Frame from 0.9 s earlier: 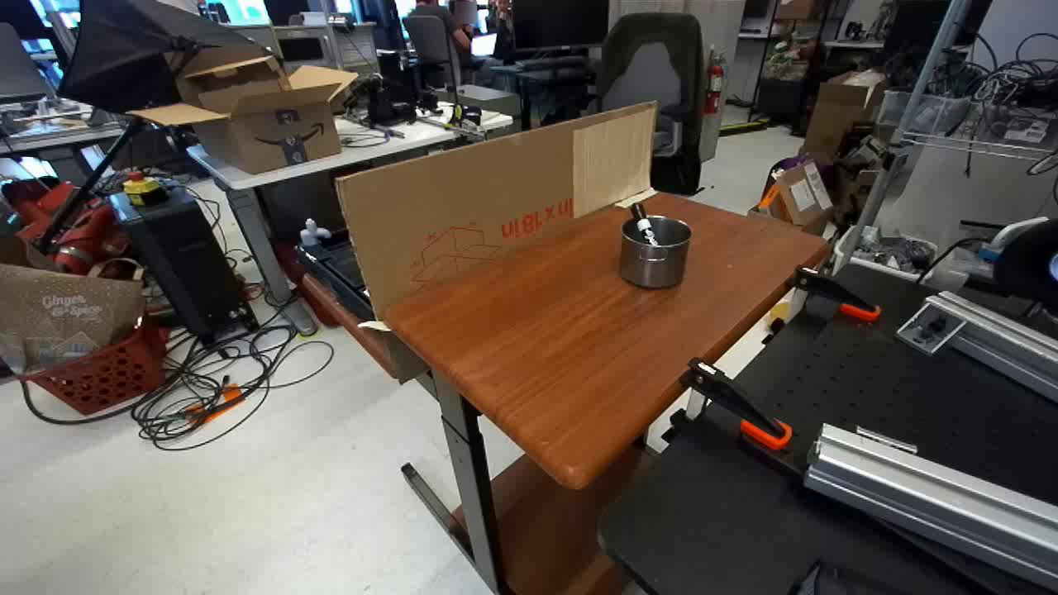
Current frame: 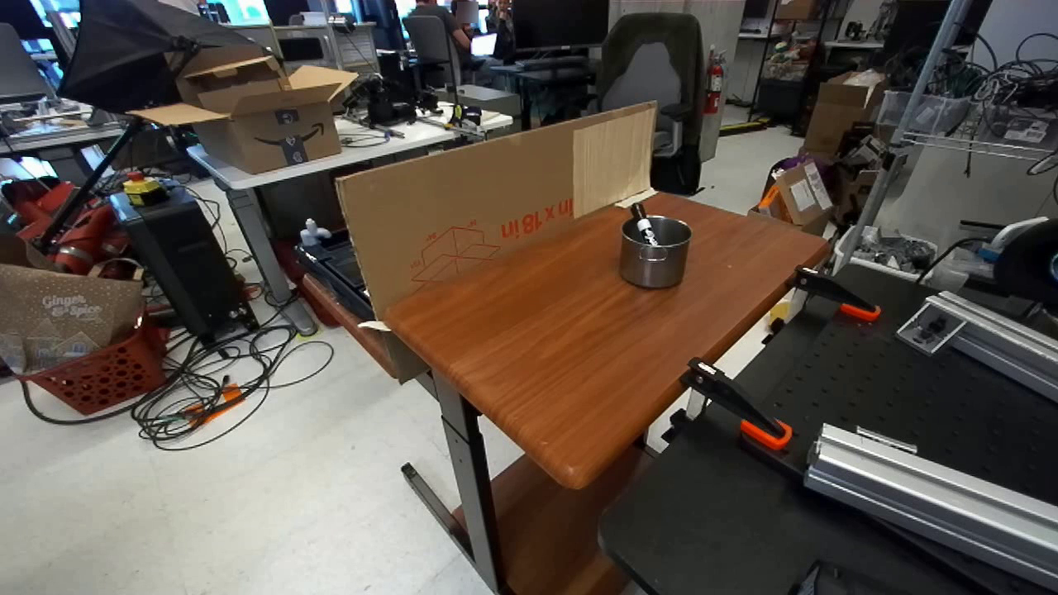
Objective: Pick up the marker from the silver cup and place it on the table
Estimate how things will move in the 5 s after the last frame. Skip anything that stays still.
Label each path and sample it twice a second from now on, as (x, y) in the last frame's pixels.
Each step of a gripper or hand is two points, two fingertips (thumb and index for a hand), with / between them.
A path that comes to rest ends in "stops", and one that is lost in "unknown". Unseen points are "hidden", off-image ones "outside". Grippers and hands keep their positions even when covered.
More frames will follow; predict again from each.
black and white marker: (651, 238) (651, 238) (651, 238) (651, 238) (651, 238) (651, 238) (650, 238) (642, 235) (650, 197) (668, 160) (674, 154)
human hand: outside outside outside (1053, 93)/(1045, 127) (1050, 100)/(1035, 129) (1048, 105)/(1030, 132) (1050, 103)/(1037, 128) outside outside outside (1044, 90)/(1026, 115)
gripper: outside outside (806, 77)/(757, 94) (737, 151)/(687, 167) (695, 194)/(645, 207) (666, 210)/(619, 221) (644, 217)/(625, 221) (635, 216)/(624, 217) (642, 176)/(630, 176) (673, 124)/(659, 122) (688, 133)/(675, 129)

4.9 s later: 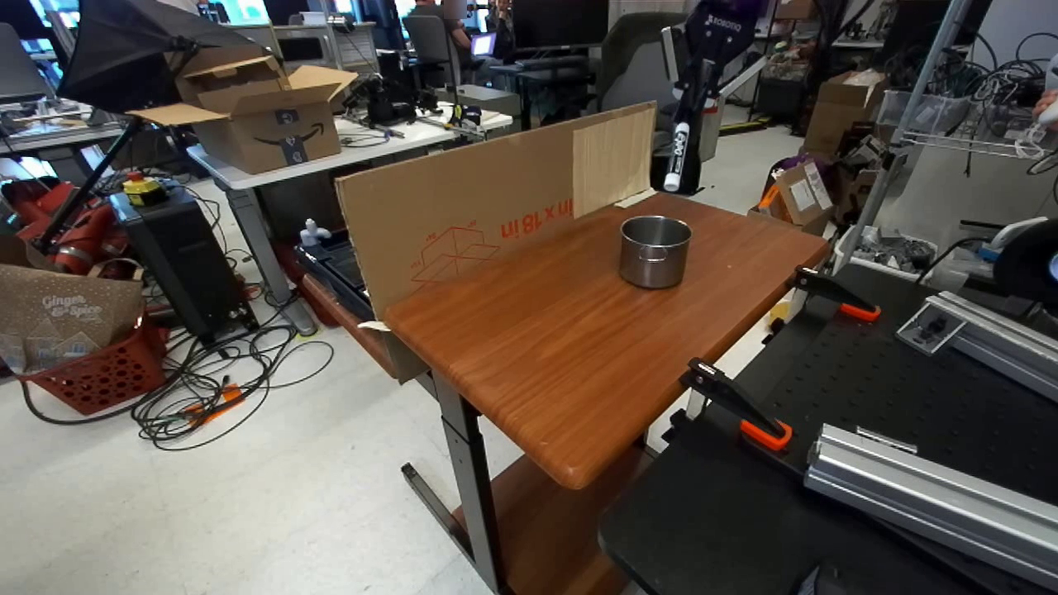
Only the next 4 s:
black and white marker: (679, 149) (658, 170) (640, 190) hidden hidden hidden hidden hidden hidden
human hand: (1053, 88)/(1040, 107) (1020, 100)/(990, 134) (990, 131)/(965, 159) (991, 138)/(967, 166) (991, 146)/(968, 173) (996, 149)/(973, 175) (1015, 132)/(996, 156) (1033, 114)/(1019, 137) (1045, 104)/(1033, 126)
gripper: (691, 127)/(678, 123) (675, 151)/(663, 147) (658, 174)/(648, 171) (658, 210)/(648, 207) (662, 227)/(652, 224) (672, 226)/(639, 216) (681, 223)/(633, 208) (663, 194)/(613, 179) (659, 183)/(607, 169)

